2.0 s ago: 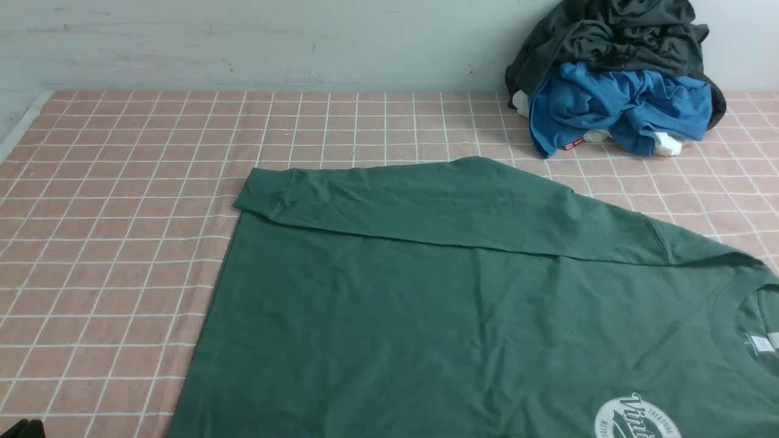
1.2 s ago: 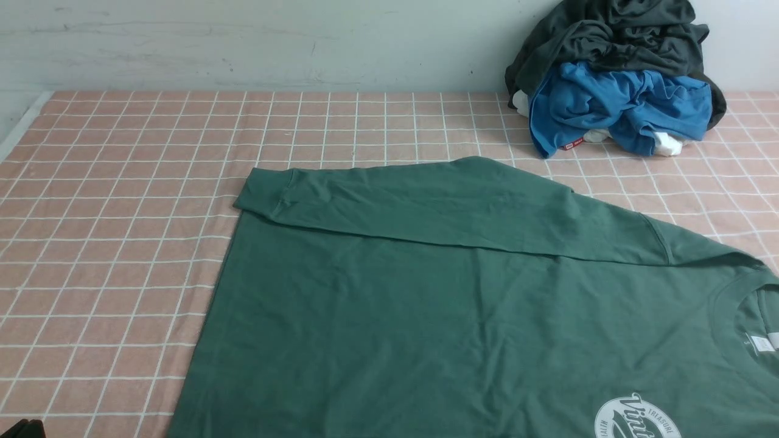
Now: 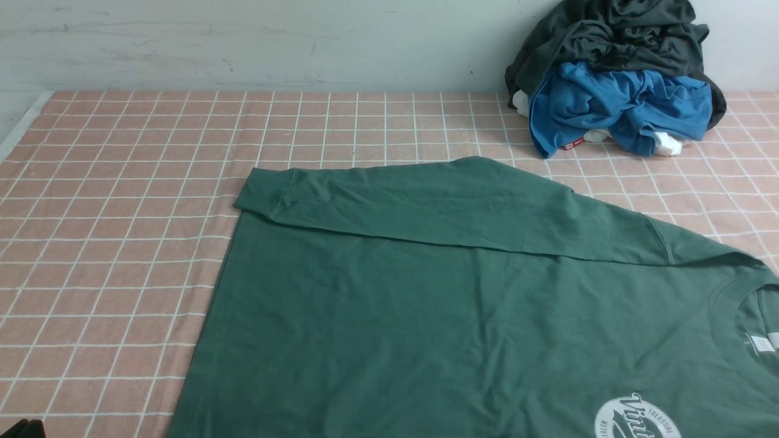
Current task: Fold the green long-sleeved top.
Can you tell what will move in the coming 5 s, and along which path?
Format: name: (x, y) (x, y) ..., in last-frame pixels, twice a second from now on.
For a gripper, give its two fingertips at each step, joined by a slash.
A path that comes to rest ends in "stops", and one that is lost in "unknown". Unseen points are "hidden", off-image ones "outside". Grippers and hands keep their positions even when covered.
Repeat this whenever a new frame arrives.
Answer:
robot's left gripper: (37, 436)/(37, 436) (60, 434)/(61, 434) (80, 409)/(80, 409) (53, 376)/(53, 376) (92, 364)/(92, 364) outside outside outside (281, 294)/(283, 297) (253, 261)/(256, 263) (229, 225)/(258, 249)
robot's right gripper: outside outside outside outside outside outside outside outside outside outside (740, 422)/(740, 422)

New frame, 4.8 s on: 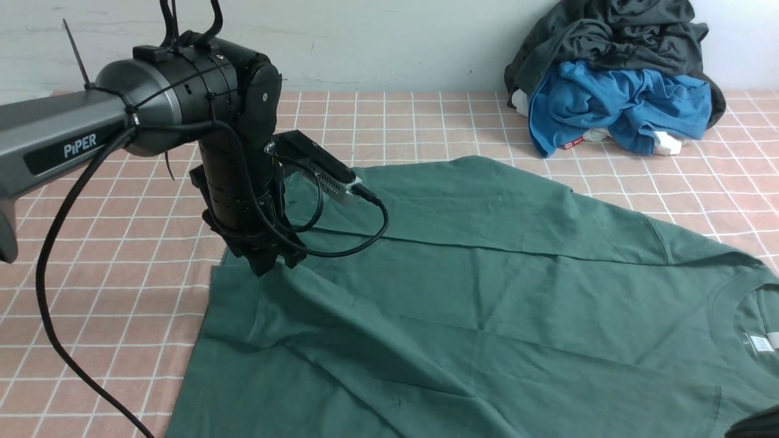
robot's left gripper: (245, 254)/(260, 268) (250, 192)/(278, 217) (279, 206)/(301, 230) (277, 196)/(297, 214) (287, 210)/(291, 213) (277, 207)/(278, 208) (261, 197)/(262, 198) (243, 215)/(252, 232) (266, 205)/(271, 226) (266, 201)/(272, 223) (270, 187)/(276, 209)
robot's right gripper: outside (726, 376)/(726, 376) (719, 349)/(719, 349) (719, 349)/(719, 349) (720, 349)/(720, 349) (718, 344)/(718, 344) (713, 331)/(713, 331) (716, 339)/(716, 339) stops

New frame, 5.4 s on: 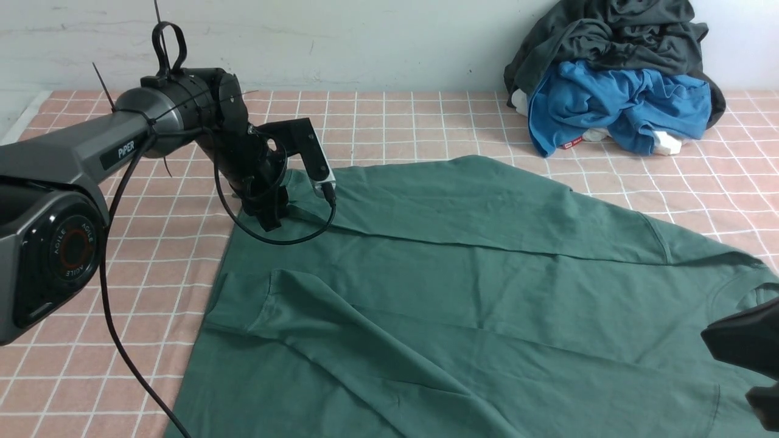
robot's left gripper: (275, 196)/(280, 215) (268, 210)/(269, 211) (241, 227)/(242, 229) (238, 343)/(238, 345) (264, 360)/(265, 362) (241, 346)/(258, 376) outside outside outside outside outside
robot's right gripper: (717, 341)/(717, 341) (716, 339)/(716, 339) (721, 343)/(721, 343) (750, 384)/(750, 384) (753, 397)/(753, 397) (753, 397)/(753, 397) (739, 384)/(739, 384) (735, 381)/(735, 381) (737, 386)/(737, 386) (739, 393)/(739, 393) (739, 392)/(739, 392)

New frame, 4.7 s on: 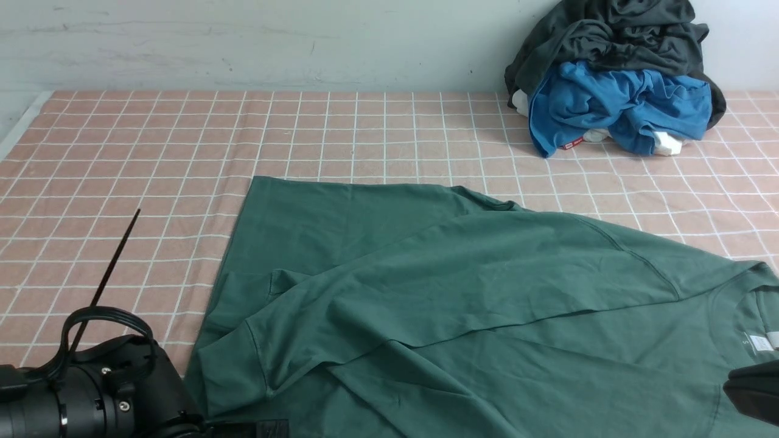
robot's right gripper: (739, 393)/(739, 393) (741, 391)/(741, 391) outside/(727, 411) outside outside outside outside outside outside outside outside

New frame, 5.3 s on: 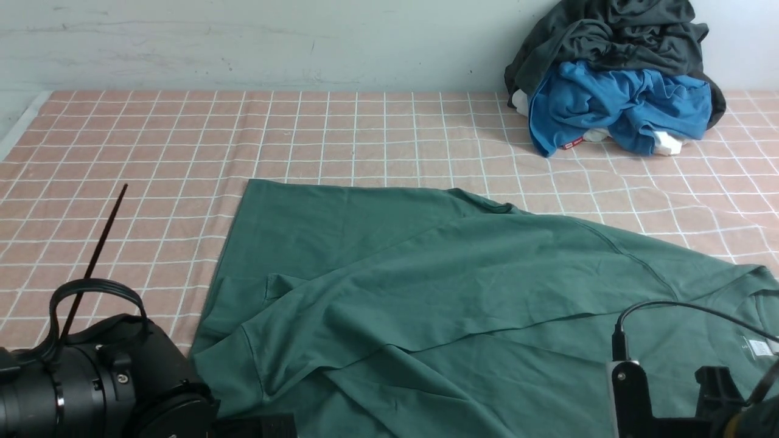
green long-sleeved top: (466, 331) (441, 309) (458, 271) (453, 257) (462, 256) stops
robot's left gripper: outside (173, 355)/(174, 356) (211, 194)/(212, 196) (226, 170)/(227, 172) (240, 179)/(246, 186) (224, 169)/(251, 182) (274, 190)/(274, 190) (280, 193)/(280, 193) (288, 300)/(288, 300) (281, 315)/(281, 315) (281, 317)/(281, 317)
robot's right gripper: outside (689, 355)/(689, 353) (638, 202)/(639, 200) (599, 203)/(600, 201) (584, 191)/(602, 175) (489, 214)/(512, 200) (446, 214)/(451, 212) (488, 162)/(494, 161) (594, 132)/(600, 129) (770, 252)/outside (740, 291)/outside

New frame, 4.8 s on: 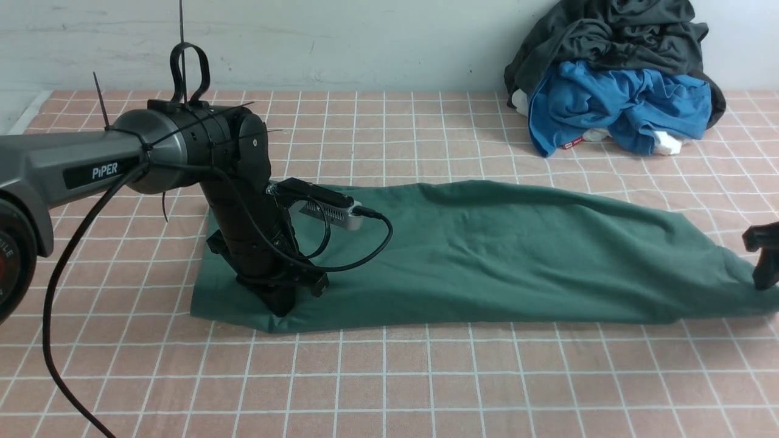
green long-sleeved top: (463, 255) (463, 255) (497, 241) (531, 227) (462, 252) (441, 260) stops
robot's left gripper: (281, 317)/(281, 317) (281, 317)/(281, 317) (260, 302)/(260, 302) (198, 156)/(198, 156) (139, 128)/(139, 128) (131, 124)/(131, 124) (145, 130)/(145, 130) outside outside outside outside
robot's right gripper: (766, 281)/outside (730, 298)/outside (777, 242)/outside (707, 50)/(713, 47) (373, 180)/(377, 178) (302, 237)/(324, 225) (385, 231)/(417, 206) (474, 59)/(476, 58) (593, 41)/(593, 41) outside outside

